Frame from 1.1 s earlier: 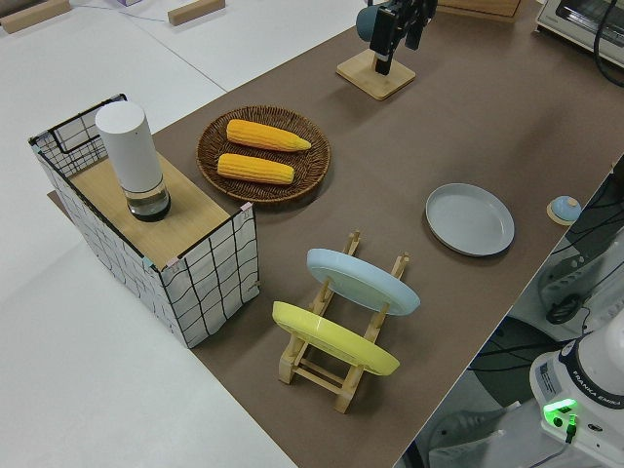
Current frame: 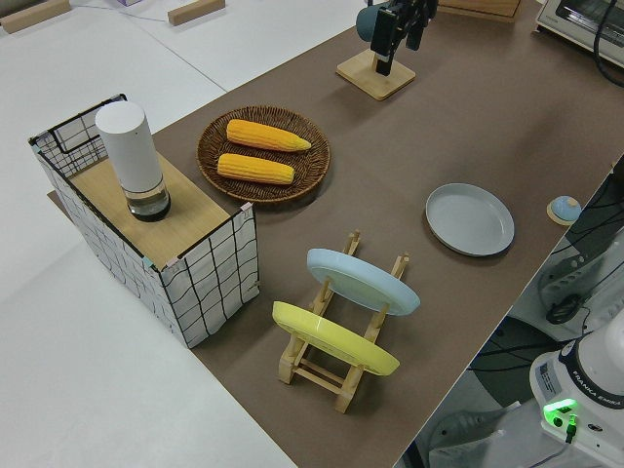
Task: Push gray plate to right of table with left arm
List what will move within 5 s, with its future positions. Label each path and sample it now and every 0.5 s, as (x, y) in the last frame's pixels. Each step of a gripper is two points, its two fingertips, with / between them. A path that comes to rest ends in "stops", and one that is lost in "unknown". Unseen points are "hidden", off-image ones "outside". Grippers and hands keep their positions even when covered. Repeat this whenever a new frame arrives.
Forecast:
gray plate: (470, 219) (470, 219) (470, 219) (470, 219) (470, 219) (470, 219) (470, 219) (468, 219) (464, 219) (461, 217) (462, 196)
black robot gripper: (383, 74)/(412, 49) (389, 93)/(417, 66) (394, 111)/(421, 84) (409, 163)/(435, 135) (424, 215)/(449, 185) (431, 242)/(455, 211) (432, 251)/(457, 221) (435, 251)/(455, 227) (437, 248)/(451, 232) (440, 244)/(448, 235) (447, 226)/(453, 216)

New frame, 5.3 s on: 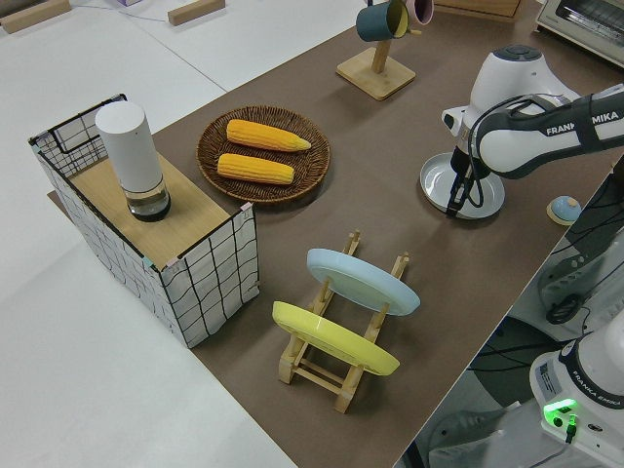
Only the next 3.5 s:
gray plate: (462, 185) (472, 157) (482, 138) (492, 123) (502, 108) stops
black robot gripper: (450, 215)/(456, 207) (466, 187)/(471, 179) (479, 168)/(486, 157) (491, 153)/(501, 139) (503, 138)/(516, 120) (478, 114)/(495, 94) (441, 86)/(462, 65) (428, 66)/(453, 46)

